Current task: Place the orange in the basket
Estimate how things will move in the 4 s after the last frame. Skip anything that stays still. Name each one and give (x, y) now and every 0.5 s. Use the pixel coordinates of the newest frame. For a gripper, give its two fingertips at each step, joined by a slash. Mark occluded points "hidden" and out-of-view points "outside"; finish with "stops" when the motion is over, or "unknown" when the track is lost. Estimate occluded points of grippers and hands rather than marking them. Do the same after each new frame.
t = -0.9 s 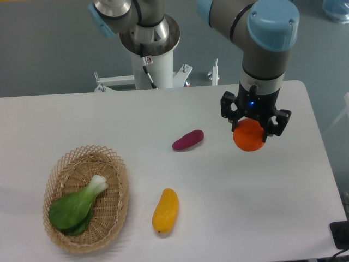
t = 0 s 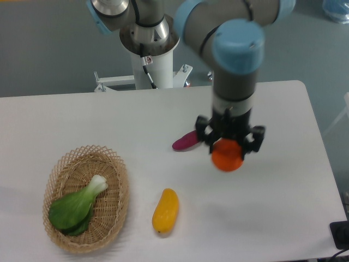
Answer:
orange: (227, 155) (151, 185) (109, 207) (94, 222) (96, 223) (98, 224) stops
gripper: (240, 152)/(216, 146) (167, 181)/(142, 182) (102, 211)/(78, 213) (105, 218)/(82, 221) (106, 219)/(81, 222) (107, 220)/(79, 223) (108, 219)/(74, 222) (106, 213)/(72, 211) (151, 191)/(116, 185)

